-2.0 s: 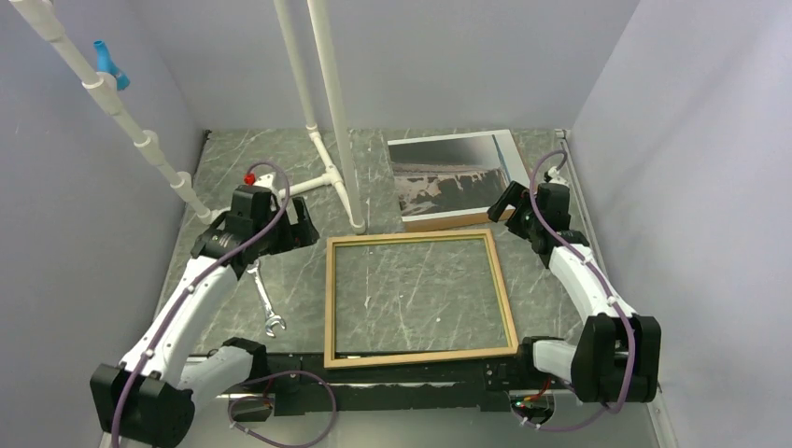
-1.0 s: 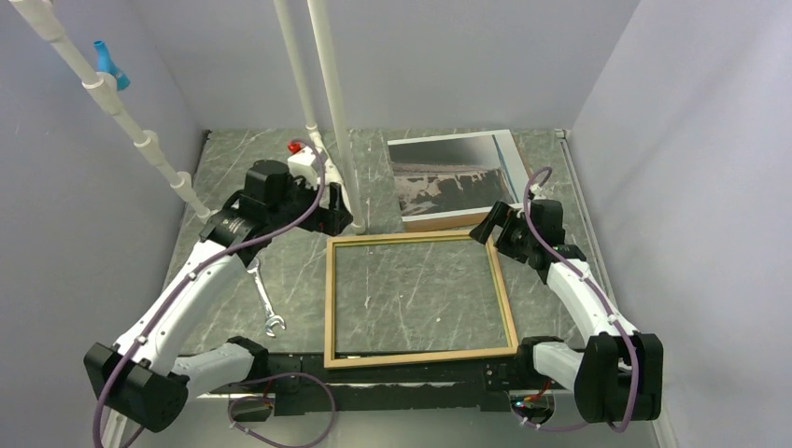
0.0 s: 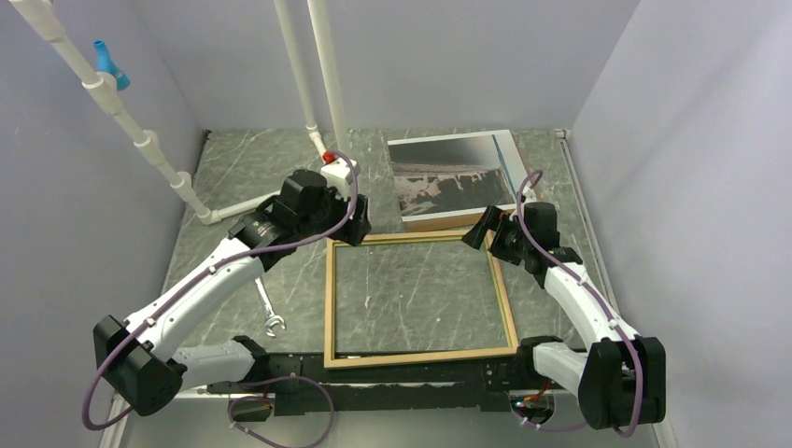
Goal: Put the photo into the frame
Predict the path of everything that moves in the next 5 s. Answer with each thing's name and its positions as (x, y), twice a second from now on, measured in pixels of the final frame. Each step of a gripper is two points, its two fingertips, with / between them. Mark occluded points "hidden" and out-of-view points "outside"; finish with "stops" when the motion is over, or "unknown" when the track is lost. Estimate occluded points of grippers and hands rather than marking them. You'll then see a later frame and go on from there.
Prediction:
robot's left gripper: (341, 214)/(370, 226) (363, 207)/(388, 219) (331, 216)/(358, 228) (265, 199)/(296, 195) (214, 171)/(244, 156) (184, 161)/(220, 147) (180, 179)/(216, 165) (169, 198)/(205, 179) (167, 216)/(202, 195) (170, 235)/(203, 211) (192, 226)/(229, 207)
robot's right gripper: (464, 238)/(491, 249) (460, 239)/(487, 249) (418, 232)/(447, 232) (338, 233)/(367, 222) (292, 233)/(325, 213) (317, 212)/(351, 196) (353, 191)/(386, 181) (352, 184)/(385, 174) (361, 166)/(394, 159) (359, 149)/(392, 144) (370, 165)/(403, 162)

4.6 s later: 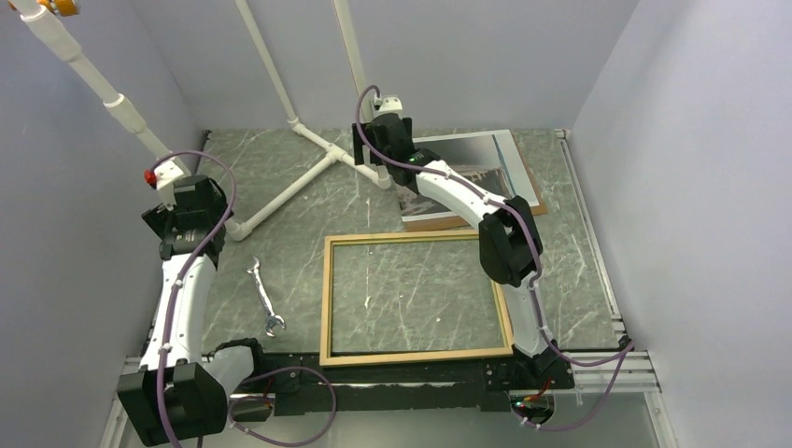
white pipe stand: (241, 123) (250, 124) (256, 125) (256, 125) (253, 125) (249, 125) (248, 125) (247, 125) (244, 126) (228, 130) (214, 131)
robot's left gripper: (175, 234)/(209, 210) (199, 223)/(237, 207) (221, 209)/(262, 201) (224, 178)/(247, 175) (219, 182)/(220, 182) (217, 192)/(217, 192) (208, 187)/(208, 187) (198, 164)/(198, 164) (194, 181)/(194, 181) (195, 202)/(195, 202) (200, 215)/(200, 215)
robot's right gripper: (360, 150)/(394, 146) (375, 176)/(407, 173) (388, 188)/(420, 184) (407, 166)/(436, 176) (401, 163)/(428, 178) (402, 173)/(430, 189) (369, 187)/(403, 188) (352, 177)/(386, 170) (376, 157)/(409, 155) (362, 147)/(394, 146) (348, 140)/(378, 138)

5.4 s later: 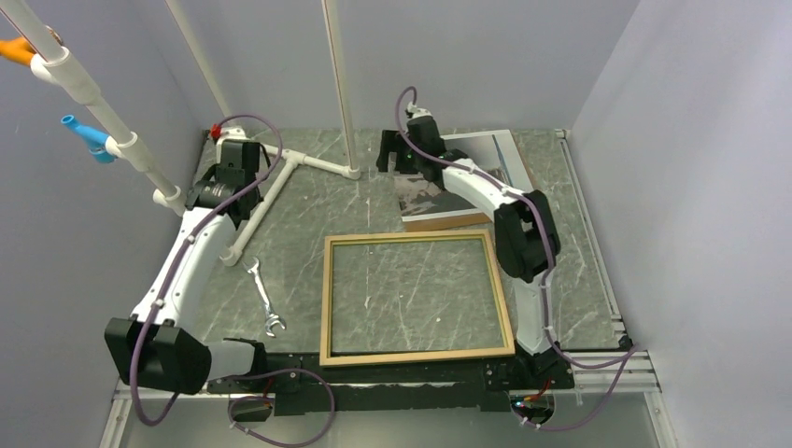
white pipe stand: (214, 131) (214, 131) (209, 130) (203, 129) (199, 128) stops
robot's left gripper: (238, 197)/(238, 197) (345, 179)/(345, 179) (367, 139)/(367, 139) (341, 123)/(341, 123) (303, 117)/(304, 117) (336, 159)/(355, 164) (325, 255)/(351, 256) (315, 289)/(330, 289) (325, 283)/(332, 282) (305, 277)/(340, 274) (318, 248)/(352, 249)
robot's right gripper: (377, 164)/(407, 165) (407, 182)/(436, 186) (425, 204)/(453, 210) (424, 208)/(452, 214) (425, 213)/(453, 220) (431, 220)/(459, 226) (439, 246)/(468, 254) (440, 247)/(469, 256) (446, 241)/(475, 252) (448, 238)/(477, 250) (459, 225)/(486, 240)

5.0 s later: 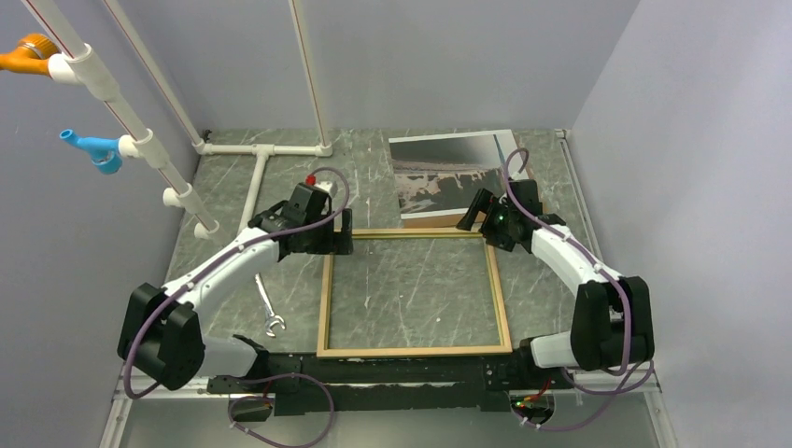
robot's left gripper: (318, 247)/(352, 249) (360, 220)/(389, 221) (382, 211)/(409, 208) (379, 210)/(403, 203) (384, 211)/(406, 204) (385, 211)/(407, 204) (387, 209)/(408, 202) (388, 209)/(409, 202) (386, 210)/(407, 204) (384, 201)/(405, 197) (388, 203)/(406, 198)
robot's right gripper: (459, 225)/(487, 240) (495, 210)/(519, 231) (510, 194)/(534, 215) (517, 179)/(542, 199) (518, 183)/(542, 202) (532, 184)/(554, 205) (527, 171)/(544, 193) (519, 172)/(533, 194) (517, 170)/(531, 192) (509, 179)/(525, 201) (510, 183)/(528, 204)

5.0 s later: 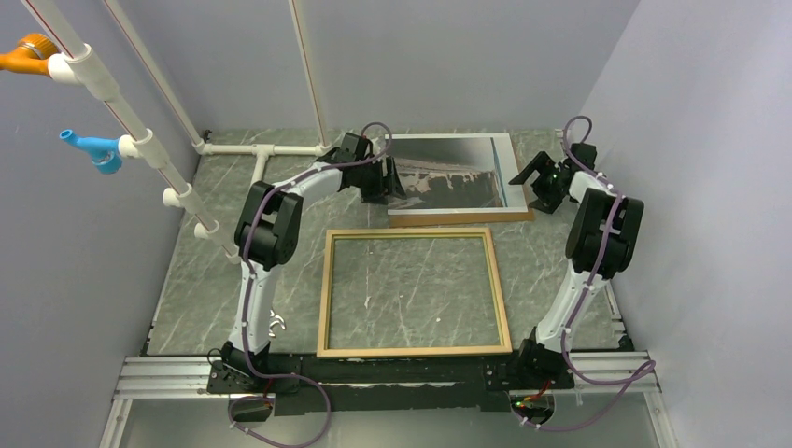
robot's left gripper: (388, 202)/(406, 197) (391, 201)/(408, 196) (389, 201)/(404, 195) (383, 199)/(398, 194) (388, 206)/(402, 202) (393, 206)/(408, 203) (395, 204)/(410, 201) (395, 206)/(409, 204) (390, 205)/(409, 202) (369, 202)/(386, 198) (378, 203)/(391, 198)
robot's right gripper: (510, 183)/(529, 204) (497, 182)/(514, 202) (496, 183)/(513, 203) (502, 188)/(523, 207) (509, 190)/(532, 210) (522, 192)/(543, 213) (518, 180)/(532, 202) (519, 179)/(526, 201) (515, 184)/(524, 205) stops

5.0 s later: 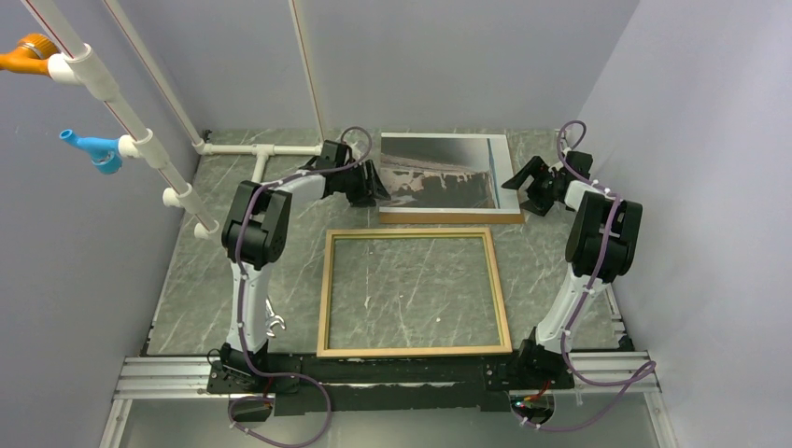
clear glazing sheet: (439, 173) (438, 173) (437, 172) (434, 172) (433, 172) (430, 175) (429, 189) (427, 201) (427, 198) (428, 186) (428, 186)
robot's left gripper: (378, 204)/(391, 198) (379, 197)/(390, 191) (380, 188)/(388, 181) (379, 200)/(385, 195) (379, 199)/(379, 199) (375, 201)/(375, 201) (374, 236)/(374, 236) (367, 266)/(367, 266) (370, 255)/(370, 255) (377, 239)/(377, 239) (375, 237)/(375, 237)
robot's right gripper: (502, 186)/(519, 205) (502, 187)/(519, 205) (500, 186)/(515, 204) (497, 187)/(512, 205) (496, 191)/(513, 210) (499, 191)/(519, 210) (498, 209)/(520, 228) (496, 222)/(519, 242) (445, 232)/(464, 249) (416, 250)/(432, 270) (418, 249)/(428, 271)

